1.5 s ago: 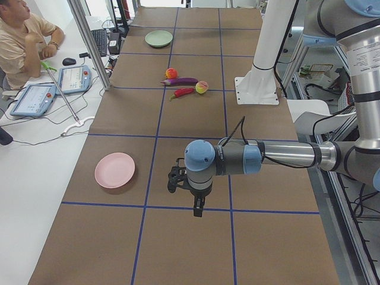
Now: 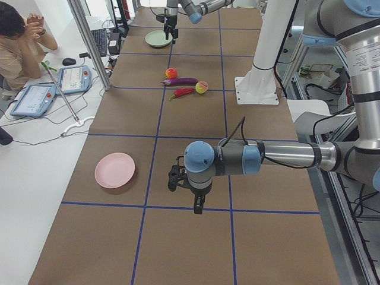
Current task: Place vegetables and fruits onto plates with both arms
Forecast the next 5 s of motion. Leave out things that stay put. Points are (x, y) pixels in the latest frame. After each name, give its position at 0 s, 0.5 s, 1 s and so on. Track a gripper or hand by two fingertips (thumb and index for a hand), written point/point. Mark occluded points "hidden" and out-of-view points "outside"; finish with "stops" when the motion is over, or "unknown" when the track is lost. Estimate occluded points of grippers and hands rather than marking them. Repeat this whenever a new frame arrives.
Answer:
red-orange round fruit: (171, 74) (171, 74) (171, 74) (171, 74) (171, 73) (169, 72) (167, 66) (161, 48) (157, 37) (159, 39) (160, 40)
human hand (person's right) on the left: (31, 25)/(42, 27) (28, 22)/(31, 17) (27, 22)/(28, 14) (26, 23)/(29, 16) (26, 23)/(29, 18) (26, 24)/(29, 18) (24, 25)/(26, 18) (16, 23)/(20, 15) (10, 23)/(16, 13) stops
human hand (person's left, with wristwatch) on the right: (29, 21)/(31, 14) (30, 20)/(31, 14) (29, 21)/(31, 15) (29, 21)/(30, 15) (28, 21)/(29, 15) (28, 21)/(28, 15) (26, 20)/(27, 14) (23, 16)/(22, 11) stops
robot's right gripper: (175, 47)/(169, 44) (176, 66)/(171, 61) (177, 73)/(171, 66) (175, 77)/(170, 70) (175, 78)/(170, 71) (175, 80)/(170, 73) (170, 74)/(166, 67) (163, 54)/(159, 49) (162, 41)/(158, 37) (165, 40)/(161, 36) (161, 38)/(158, 34)

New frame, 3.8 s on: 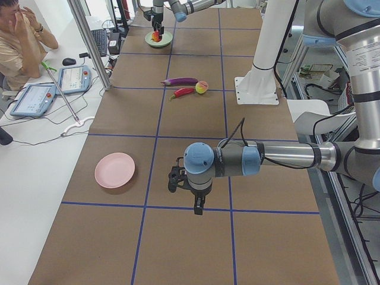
yellow-pink peach: (202, 87) (202, 87) (202, 87) (202, 87) (202, 87) (202, 87) (202, 87) (201, 87) (197, 83) (192, 79) (188, 75)
human hand (person's right) on the left: (11, 23)/(16, 12) (10, 23)/(15, 13) (9, 23)/(14, 14) (8, 23)/(13, 15) (8, 23)/(13, 15) (8, 24)/(14, 15) (8, 24)/(14, 18) (9, 25)/(14, 21) (14, 26)/(20, 21) (18, 27)/(25, 22) (23, 28)/(31, 22)
human hand (person's left, with wristwatch) on the right: (21, 14)/(20, 8) (21, 14)/(20, 9) (22, 15)/(20, 11) (22, 15)/(20, 11) (23, 15)/(20, 12) (23, 16)/(20, 12) (23, 16)/(19, 12) (23, 15)/(18, 11) (24, 19)/(20, 15) (25, 23)/(22, 18) (26, 26)/(24, 22)
robot's right gripper: (162, 43)/(158, 39) (165, 40)/(161, 36) (162, 38)/(158, 33) (165, 47)/(164, 43) (183, 66)/(182, 60) (197, 81)/(196, 73) (201, 89)/(199, 80) (201, 92)/(200, 83) (202, 94)/(200, 84) (202, 94)/(200, 85) (188, 81)/(186, 73)

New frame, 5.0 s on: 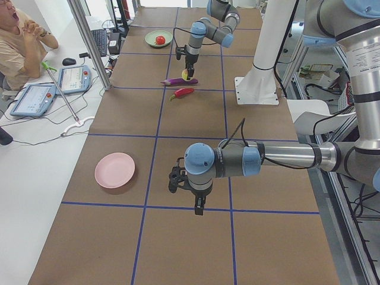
yellow-pink peach: (188, 75) (177, 60) (166, 46) (155, 31) (162, 33) stops
robot's left gripper: (200, 210)/(204, 188) (200, 210)/(204, 188) (200, 208)/(204, 186) (201, 207)/(204, 185) (201, 208)/(204, 186) (199, 205)/(202, 183) (185, 196)/(192, 176) (175, 186)/(182, 166) (165, 160)/(167, 141) (160, 133)/(160, 117) (171, 110)/(170, 97)
robot's right gripper: (188, 81)/(186, 73) (165, 54)/(163, 48) (155, 38)/(152, 33) (159, 38)/(156, 34) (163, 39)/(160, 35) (161, 36)/(159, 32) (166, 21)/(164, 17) (184, 10)/(183, 5) (193, 7)/(193, 2) stops

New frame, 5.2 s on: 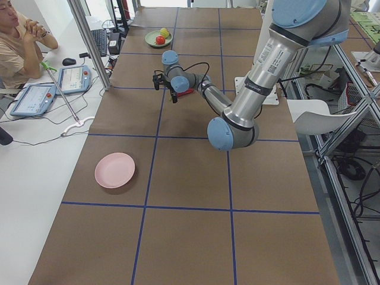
red chili pepper: (182, 93) (182, 93) (182, 92) (180, 91) (155, 99) (140, 115) (132, 137) (123, 159) (120, 166) stops
human hand (person's right) on the left: (25, 25)/(32, 21) (26, 25)/(32, 21) (26, 26)/(32, 21) (24, 26)/(31, 21) (25, 26)/(31, 21) (26, 36)/(32, 33) (28, 53)/(34, 51) (29, 69)/(35, 69) (29, 74)/(36, 75) stops
human hand (person's left, with wristwatch) on the right: (29, 25)/(26, 21) (29, 25)/(27, 21) (29, 26)/(27, 21) (28, 26)/(26, 21) (29, 25)/(26, 20) (28, 25)/(26, 24) (27, 26)/(26, 29) (26, 26)/(27, 34) (19, 30)/(18, 37) (18, 37)/(16, 43) (31, 50)/(36, 56)
robot's left gripper: (174, 104)/(172, 92) (181, 96)/(177, 87) (183, 97)/(180, 91) (178, 95)/(177, 92) (154, 97)/(154, 94) (125, 129)/(128, 125) (113, 165)/(117, 161) (110, 163)/(119, 153) (134, 130)/(138, 119) (165, 97)/(164, 87) (183, 84)/(182, 75)

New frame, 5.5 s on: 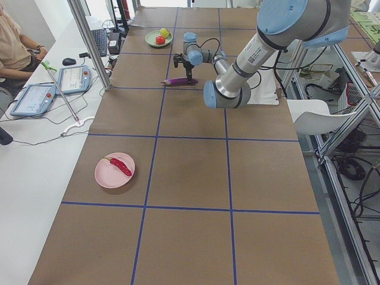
purple eggplant: (180, 81) (173, 80) (166, 79) (152, 91) (127, 128) (102, 164) (107, 167) (110, 168) stops
human hand (person's left, with wristwatch) on the right: (36, 55)/(37, 60) (36, 55)/(37, 60) (36, 55)/(37, 60) (36, 55)/(37, 60) (36, 55)/(37, 60) (36, 55)/(37, 60) (36, 55)/(37, 60) (36, 55)/(37, 60) (36, 55)/(37, 60) (36, 55)/(37, 60) (22, 34)/(22, 35)
robot's left gripper: (189, 85)/(188, 77) (189, 85)/(188, 79) (184, 81)/(183, 78) (161, 88)/(162, 83) (130, 126)/(134, 121) (108, 171)/(114, 166) (113, 177)/(118, 172) (113, 174)/(123, 164) (115, 169)/(126, 155) (140, 170)/(148, 154) (171, 185)/(175, 166)

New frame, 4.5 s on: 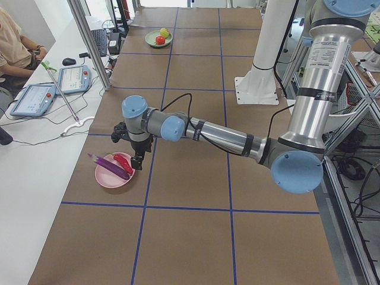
human hand (person's right) on the left: (29, 71)/(34, 71) (29, 71)/(34, 71) (29, 71)/(34, 71) (29, 71)/(34, 71) (29, 71)/(34, 71) (29, 71)/(34, 71) (29, 71)/(34, 71) (25, 63)/(30, 62) (19, 52)/(23, 49) (15, 44)/(19, 41) (14, 45)/(18, 42)
human hand (person's left, with wristwatch) on the right: (36, 55)/(37, 60) (22, 34)/(22, 35) (7, 14)/(6, 10) (5, 12)/(3, 7) (10, 18)/(7, 14) (20, 28)/(21, 25) (29, 38)/(35, 37) (31, 44)/(37, 45) (30, 48)/(34, 51) (29, 50)/(31, 55) (27, 48)/(30, 54)
robot's left gripper: (140, 170)/(148, 154) (171, 185)/(175, 166) (186, 198)/(187, 178) (190, 204)/(192, 183) (193, 213)/(194, 191) (191, 208)/(193, 187) stops

